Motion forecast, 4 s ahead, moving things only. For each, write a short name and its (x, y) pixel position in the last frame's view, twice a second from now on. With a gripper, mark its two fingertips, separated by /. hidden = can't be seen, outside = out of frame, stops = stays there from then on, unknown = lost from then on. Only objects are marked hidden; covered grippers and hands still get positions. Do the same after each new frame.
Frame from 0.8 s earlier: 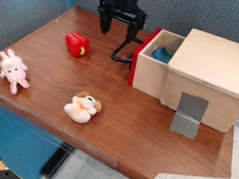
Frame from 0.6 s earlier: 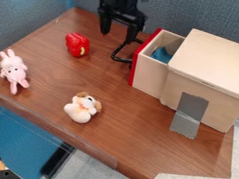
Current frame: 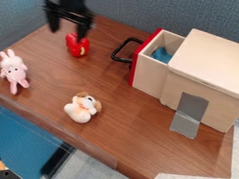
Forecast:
pink plush bunny: (14, 70) (14, 70) (15, 68) (16, 66) (55, 52) (103, 35) (152, 19) (172, 31) (192, 43)
black robot gripper: (54, 32)/(80, 41) (16, 37)/(40, 45) (10, 54)/(32, 62) (3, 70)/(23, 79) (41, 60)/(60, 68) (90, 43)/(109, 51) (139, 25)/(157, 33) (158, 37)/(177, 46) (178, 49)/(197, 59)

